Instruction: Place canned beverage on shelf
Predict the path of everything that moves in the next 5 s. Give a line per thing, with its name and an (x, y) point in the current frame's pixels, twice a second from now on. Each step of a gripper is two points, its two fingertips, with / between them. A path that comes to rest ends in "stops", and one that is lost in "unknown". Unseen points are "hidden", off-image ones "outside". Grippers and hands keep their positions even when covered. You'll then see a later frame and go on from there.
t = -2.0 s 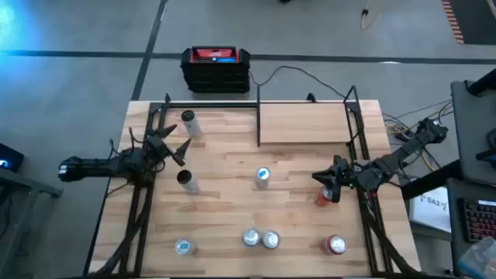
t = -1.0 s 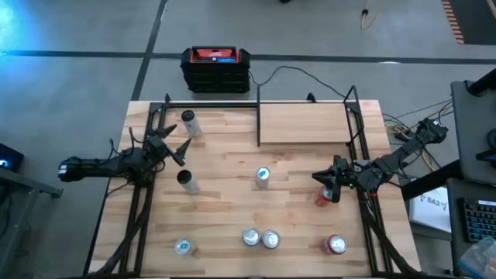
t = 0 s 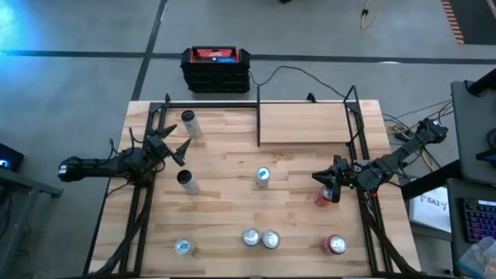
robot's left gripper: (177, 125)/(190, 137) (177, 125)/(190, 137) (177, 125)/(190, 137) (173, 120)/(184, 132) (154, 97)/(166, 111) (161, 90)/(182, 94) (179, 90)/(200, 92) (183, 112)/(203, 108) (176, 117)/(195, 113) (178, 120)/(197, 117) (181, 120)/(199, 118)

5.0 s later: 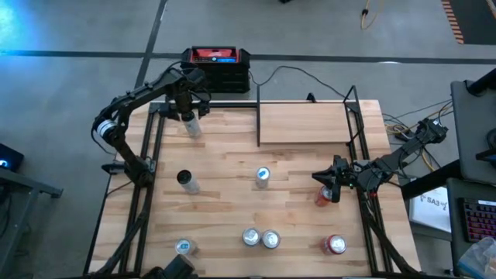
tall silver can with black lid: (191, 124) (192, 124) (192, 127) (190, 131) (191, 132) (199, 127) stops
robot's left gripper: (181, 120)/(199, 118) (185, 119)/(196, 118) (186, 124)/(197, 118) (184, 129)/(192, 121) (186, 130)/(191, 120) (194, 125)/(198, 114) (199, 127)/(204, 116) (195, 131)/(201, 121) (193, 128)/(203, 117) (190, 122)/(208, 115) (190, 114)/(210, 112)

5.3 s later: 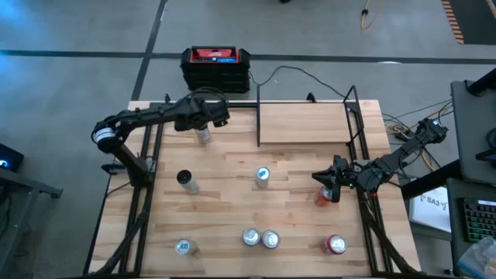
tall silver can with black lid: (201, 129) hidden hidden hidden hidden (210, 125) (224, 121) (240, 118) hidden hidden hidden
robot's left gripper: (193, 120)/(213, 118) (192, 126)/(211, 124) (195, 123)/(212, 123) (197, 122)/(208, 123) (199, 123)/(209, 124) (207, 112)/(218, 116) (218, 103)/(230, 108) (235, 100)/(247, 107) (258, 104)/(268, 113) (268, 97)/(278, 106) (272, 92)/(282, 99)

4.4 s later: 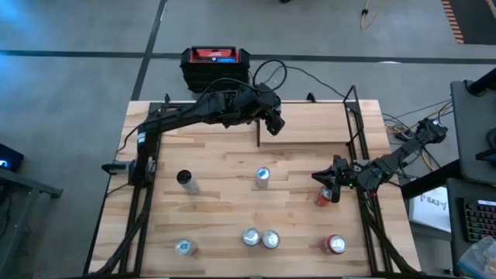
robot's left gripper: (267, 98)/(277, 107) (272, 94)/(281, 101) (273, 88)/(282, 94) (271, 86)/(281, 93) (270, 88)/(279, 94) (266, 88)/(277, 93) (267, 90)/(278, 95) (266, 89)/(278, 95) (266, 91)/(279, 97) (266, 91)/(279, 97) (265, 95)/(278, 102)

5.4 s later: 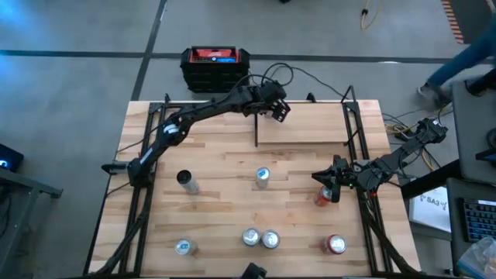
robot's left gripper: (264, 99)/(277, 106) (255, 105)/(269, 110) (235, 115)/(249, 121) (222, 133)/(237, 137) (208, 160)/(225, 158) (193, 179)/(210, 174) (178, 180)/(195, 174) (176, 177)/(192, 171) (181, 182)/(196, 176) (187, 178)/(198, 174) (186, 187)/(196, 178)

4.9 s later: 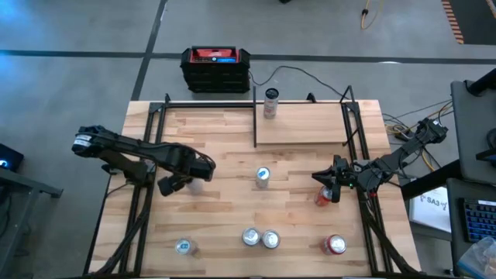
robot's left gripper: (186, 183)/(197, 177) (187, 194)/(194, 183) (190, 193)/(193, 181) (193, 188)/(196, 175) (194, 185)/(199, 172) (196, 179)/(209, 164) (196, 175)/(218, 170) (189, 180)/(211, 181) (182, 169)/(201, 171) (187, 169)/(198, 169) (189, 171)/(200, 170)

